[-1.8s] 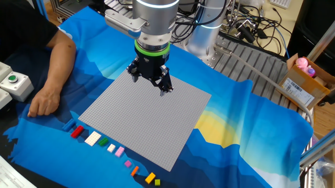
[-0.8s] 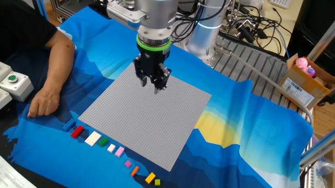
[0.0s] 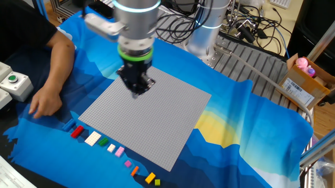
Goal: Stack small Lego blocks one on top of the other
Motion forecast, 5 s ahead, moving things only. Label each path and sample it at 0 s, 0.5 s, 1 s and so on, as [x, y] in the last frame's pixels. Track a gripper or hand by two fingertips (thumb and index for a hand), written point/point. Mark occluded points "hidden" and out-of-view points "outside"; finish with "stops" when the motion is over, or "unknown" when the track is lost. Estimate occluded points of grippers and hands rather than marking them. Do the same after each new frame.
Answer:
human hand: [29, 113]/[35, 118] [28, 115]/[33, 119] [27, 115]/[31, 119] [55, 103]/[63, 110] [108, 88]/[122, 92] [81, 79]/[93, 83] [26, 111]/[33, 111] [15, 118]/[21, 118] stops
gripper: [136, 97]/[136, 97] [119, 102]/[119, 102] [105, 104]/[105, 104] [107, 105]/[107, 105] [106, 106]/[106, 106] [106, 106]/[106, 106] [106, 105]/[106, 105] [106, 105]/[106, 105] [106, 106]/[106, 106] [101, 109]/[97, 106] [86, 117]/[77, 111]

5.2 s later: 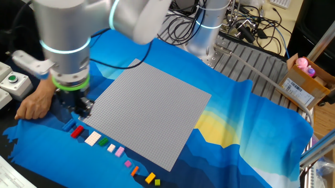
blue Lego brick: [69, 125] [69, 125] [69, 125] [69, 125] [69, 125] [70, 124] [75, 117] [81, 111] [93, 111] [107, 111] [113, 114]
gray Lego baseplate: [148, 112] [148, 112] [148, 112] [148, 112] [148, 112] [148, 112] [148, 112] [148, 112] [143, 111] [139, 110] [140, 110]
human hand: [15, 119]/[21, 118] [15, 119]/[21, 118] [15, 119]/[21, 118] [15, 119]/[21, 118] [15, 119]/[21, 118] [22, 116]/[29, 116] [57, 103]/[65, 104] [91, 90]/[102, 93] [93, 102]/[109, 107] [90, 101]/[105, 104] [81, 99]/[94, 104]
gripper: [81, 118]/[72, 113] [72, 123]/[62, 118] [72, 125]/[62, 120] [72, 125]/[63, 121] [70, 126]/[64, 123] [70, 125]/[66, 123] [69, 123]/[66, 122] [82, 115]/[79, 113] [97, 111]/[95, 109] [110, 113]/[108, 111] [116, 116]/[114, 114]

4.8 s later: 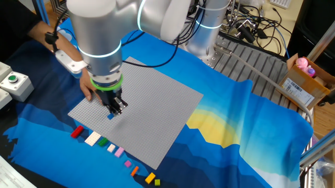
blue Lego brick: [113, 114] [114, 114] [115, 113] [116, 113] [118, 110] [118, 110] [119, 110] [119, 111] stops
gray Lego baseplate: [138, 110] [142, 112] [146, 114] [150, 116] stops
human hand: [90, 100]/[104, 104] [68, 98]/[80, 102] [46, 96]/[55, 100] [24, 94]/[31, 98] [21, 119]/[26, 121] [42, 116]/[60, 118] [55, 115]/[83, 115] [55, 115]/[83, 115] [52, 116]/[73, 116] [49, 116]/[63, 117] [48, 116]/[59, 118]
gripper: [115, 114]/[112, 112] [117, 117]/[114, 115] [117, 117]/[114, 115] [118, 114]/[116, 112] [120, 110]/[118, 108] [120, 110]/[118, 108] [120, 111]/[117, 109] [121, 112]/[118, 111] stops

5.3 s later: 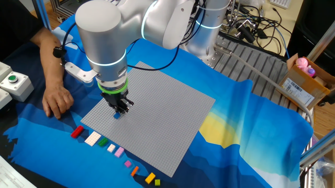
human hand: [48, 116]/[59, 118] [44, 115]/[51, 116] [44, 115]/[51, 116] [44, 115]/[51, 116] [44, 115]/[51, 116] [44, 115]/[51, 116] [44, 115]/[51, 116] [44, 115]/[51, 116] [44, 115]/[51, 116] [45, 115]/[53, 116] [49, 116]/[61, 116]

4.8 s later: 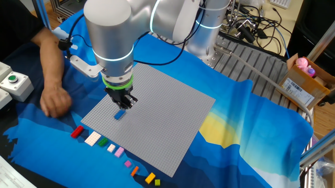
human hand: [47, 115]/[54, 116] [52, 116]/[72, 115] [57, 116]/[85, 113] stops
gripper: [124, 110]/[120, 107] [120, 113]/[120, 113] [120, 109]/[120, 109] [120, 110]/[120, 110] [115, 114]/[115, 114] [116, 114]/[116, 114] [117, 113]/[117, 113] [119, 109]/[119, 109] stops

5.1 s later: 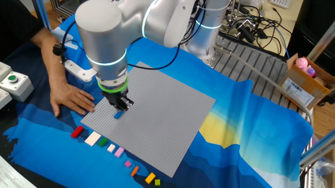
red Lego brick: [77, 132] [77, 132] [77, 132] [77, 132] [77, 132] [93, 128] [113, 123] [120, 130] stops
human hand: [57, 116]/[85, 114] [56, 116]/[84, 114] [56, 115]/[82, 113] [50, 114]/[62, 116] [62, 124]/[74, 128] [83, 123]/[93, 126] [109, 121]/[116, 124] [102, 106]/[110, 109] [98, 105]/[107, 107] [94, 108]/[105, 109] [92, 110]/[103, 110]
gripper: [120, 111]/[120, 111] [118, 111]/[118, 111] [109, 121]/[102, 116] [96, 126]/[88, 120] [88, 125]/[80, 120] [84, 126]/[75, 121] [86, 126]/[77, 121] [94, 124]/[86, 118] [108, 125]/[99, 119] [121, 128]/[112, 122] [124, 131]/[115, 126]

